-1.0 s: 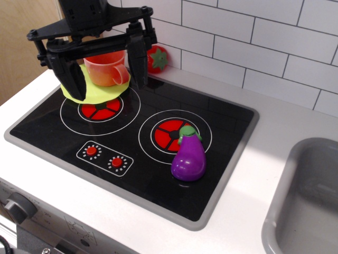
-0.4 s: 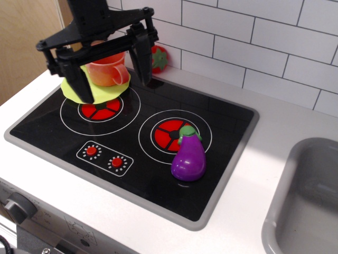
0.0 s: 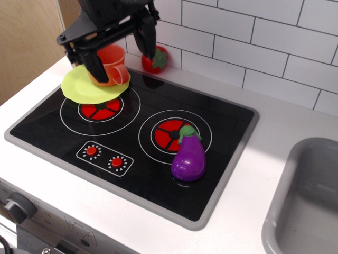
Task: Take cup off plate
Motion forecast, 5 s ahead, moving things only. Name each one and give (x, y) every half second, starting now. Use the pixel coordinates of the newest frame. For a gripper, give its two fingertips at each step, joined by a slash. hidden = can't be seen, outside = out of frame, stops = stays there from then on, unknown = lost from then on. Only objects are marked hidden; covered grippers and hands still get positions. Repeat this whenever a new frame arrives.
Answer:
red plastic cup: (106, 65) (106, 65) (106, 65) (105, 65) (102, 65) (92, 51) (83, 71) (107, 106) (145, 104) (155, 104) (165, 103)
black gripper: (104, 83)/(151, 59) (106, 77)/(147, 55) (108, 85)/(143, 63) (114, 88)/(141, 70) (123, 85)/(134, 77) (111, 69)/(123, 60) (99, 92)/(114, 83) (114, 131)/(133, 124) (153, 129)/(172, 123) (151, 127)/(183, 118) (149, 125)/(195, 113)

